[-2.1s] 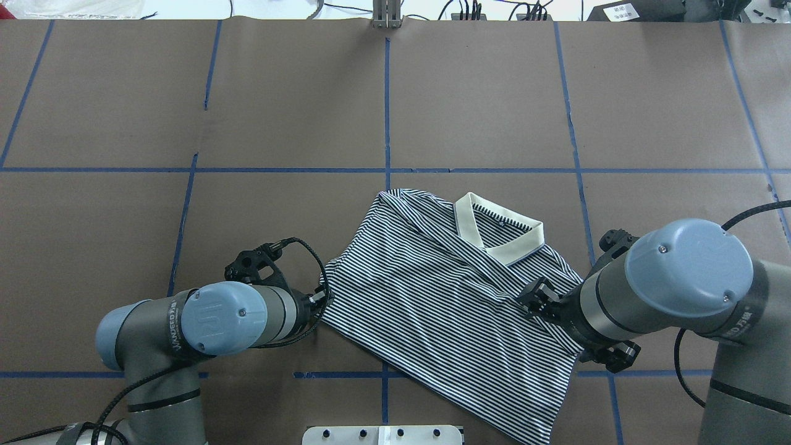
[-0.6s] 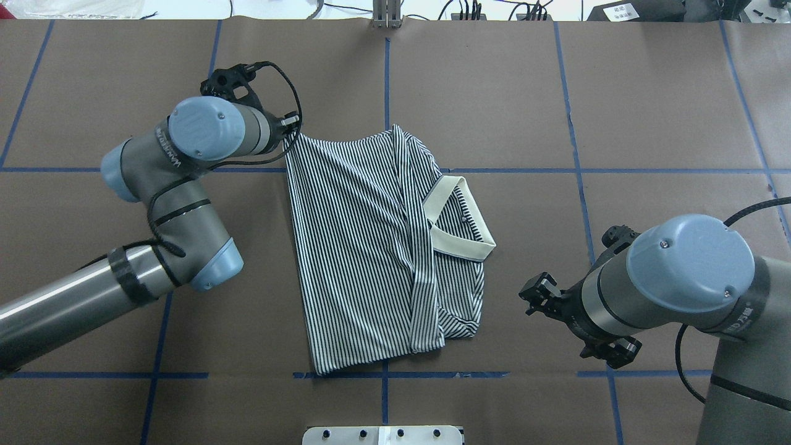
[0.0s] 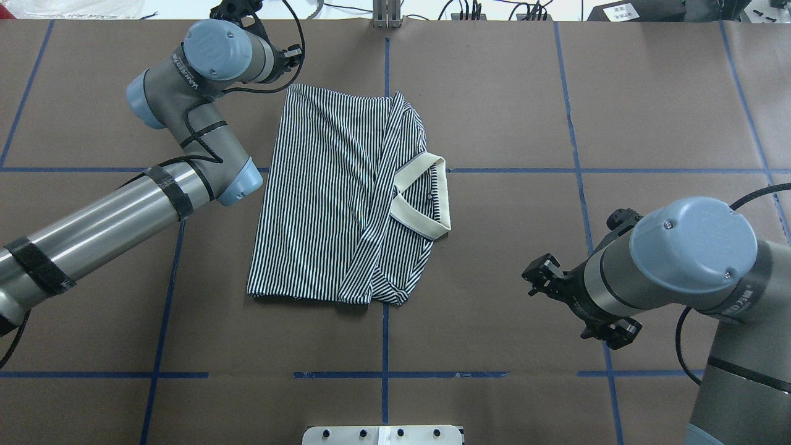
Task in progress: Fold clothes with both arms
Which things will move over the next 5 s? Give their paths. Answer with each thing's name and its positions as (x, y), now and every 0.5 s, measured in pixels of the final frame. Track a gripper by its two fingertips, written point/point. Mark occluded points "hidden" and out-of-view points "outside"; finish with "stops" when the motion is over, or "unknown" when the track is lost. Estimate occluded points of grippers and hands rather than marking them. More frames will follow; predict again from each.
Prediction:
robot's left gripper: (283, 71)/(286, 70) (255, 90)/(265, 86) (228, 119)/(238, 115) (223, 128)/(233, 123) (224, 129)/(234, 123) (224, 132)/(235, 126) (224, 132)/(234, 127) (225, 132)/(235, 126) (225, 131)/(235, 126) stops
robot's right gripper: (532, 292)/(579, 330) (464, 245)/(509, 279) (390, 248)/(439, 265) (337, 257)/(384, 261) (332, 272)/(376, 269) (337, 282)/(368, 278) (335, 291)/(361, 286) (337, 294)/(358, 290) (350, 285)/(350, 285) (384, 284)/(384, 284) (419, 292)/(419, 292)

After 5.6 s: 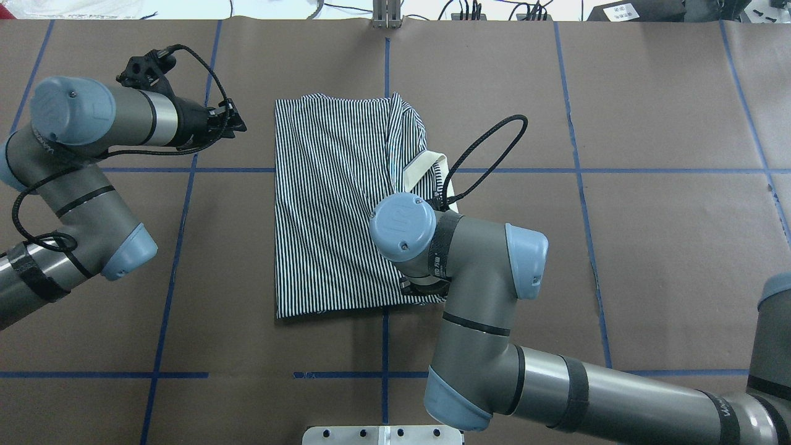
robot's right gripper: (445, 291)/(446, 291) (440, 296)/(464, 290) (426, 265)/(445, 261) (392, 232)/(410, 229) (383, 215)/(400, 211) (383, 219)/(399, 216) (385, 221)/(397, 218) (389, 220)/(389, 220) (385, 221)/(393, 219) stops

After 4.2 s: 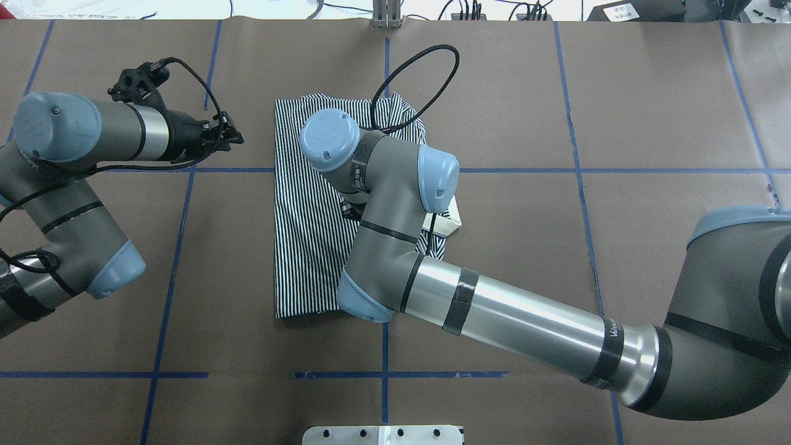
robot's right gripper: (383, 221)/(396, 219) (386, 224)/(397, 222) (393, 222)/(393, 222) (406, 203)/(406, 203) (441, 210)/(441, 210) (438, 213)/(451, 210) (422, 235)/(445, 235) (420, 270)/(439, 281) (419, 260)/(438, 275) (412, 265)/(441, 289) (405, 267)/(431, 289)

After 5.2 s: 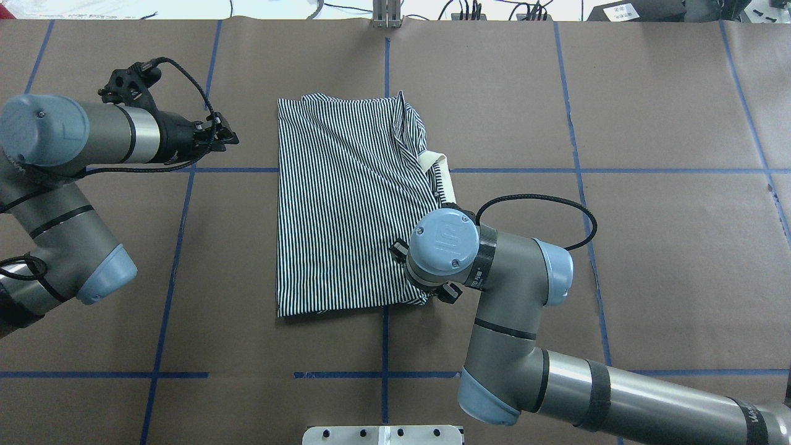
striped shirt with cream collar: (361, 206) (363, 211) (367, 216) (370, 221) (370, 221) (370, 221) (370, 221) (370, 221) (373, 228) (379, 238) (381, 211)
robot's left gripper: (226, 146)/(237, 139) (224, 146)/(236, 139) (229, 150)/(241, 142) (269, 226)/(282, 215) (285, 305)/(300, 291) (291, 334)/(307, 321) (296, 341)/(311, 329) (299, 337)/(307, 330) (304, 332)/(305, 331) (305, 308)/(306, 307) (298, 219)/(299, 218)
robot's right gripper: (408, 269)/(430, 288) (422, 281)/(424, 282) (431, 283)/(433, 285) (433, 290)/(435, 291) (435, 292)/(436, 293) (434, 293)/(436, 294) (435, 293)/(436, 295) (435, 293)/(436, 294) (435, 297)/(437, 298) (453, 291)/(454, 292) (437, 216)/(438, 218)

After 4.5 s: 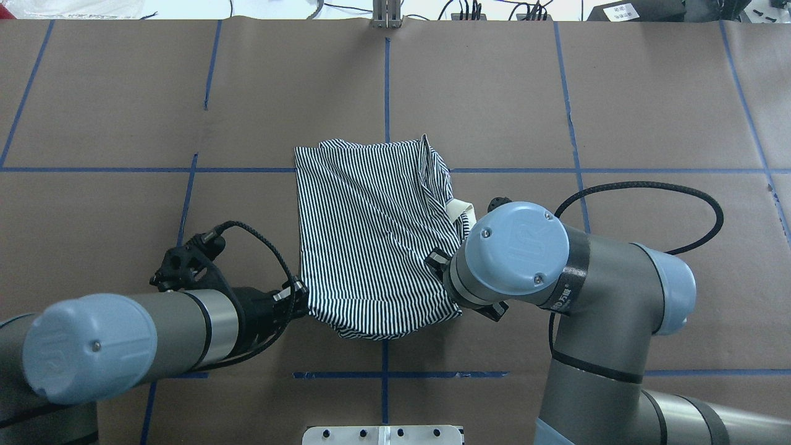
striped shirt with cream collar: (379, 239) (381, 210) (381, 201) (381, 197) stops
robot's left gripper: (305, 305)/(306, 305) (298, 217)/(299, 217) (296, 170)/(297, 169) (269, 114)/(285, 105) (288, 139)/(301, 132) (349, 212)/(349, 212) (353, 211)/(354, 211) (340, 134)/(340, 134) (315, 82)/(315, 82) (322, 128)/(322, 128) (337, 167)/(337, 167)
robot's right gripper: (453, 289)/(454, 291) (436, 214)/(438, 216) (417, 167)/(419, 169) (415, 101)/(437, 115) (423, 87)/(462, 112) (434, 94)/(473, 118) (440, 98)/(480, 122) (452, 104)/(491, 128) (451, 115)/(491, 139) (435, 131)/(475, 153) (434, 133)/(475, 154)

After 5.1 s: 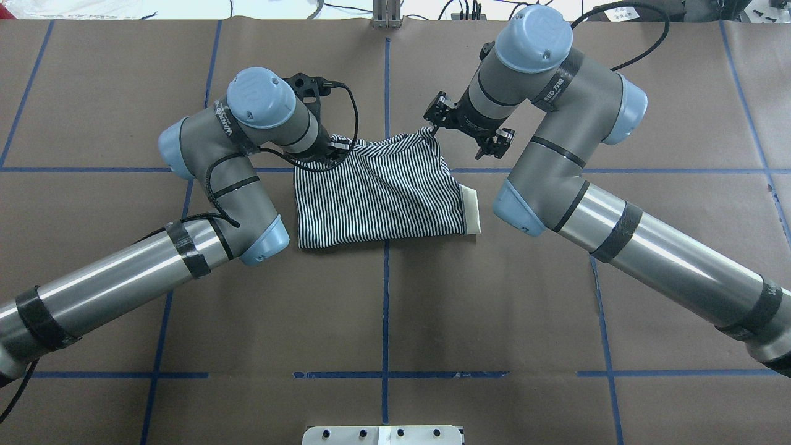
robot's left gripper: (332, 163)/(333, 163) (289, 117)/(290, 117) (267, 90)/(267, 90) (234, 92)/(235, 92) (229, 95)/(229, 95) (226, 95)/(227, 95) (221, 98)/(222, 98) (189, 96)/(189, 96) (48, 83)/(48, 83) outside outside
robot's right gripper: (435, 133)/(475, 155) (434, 133)/(474, 155) (417, 157)/(456, 177) (390, 182)/(397, 186) (388, 178)/(388, 178) (421, 137)/(421, 137) (468, 83)/(468, 83) (534, 68)/(534, 68) (685, 70)/(685, 70) outside outside

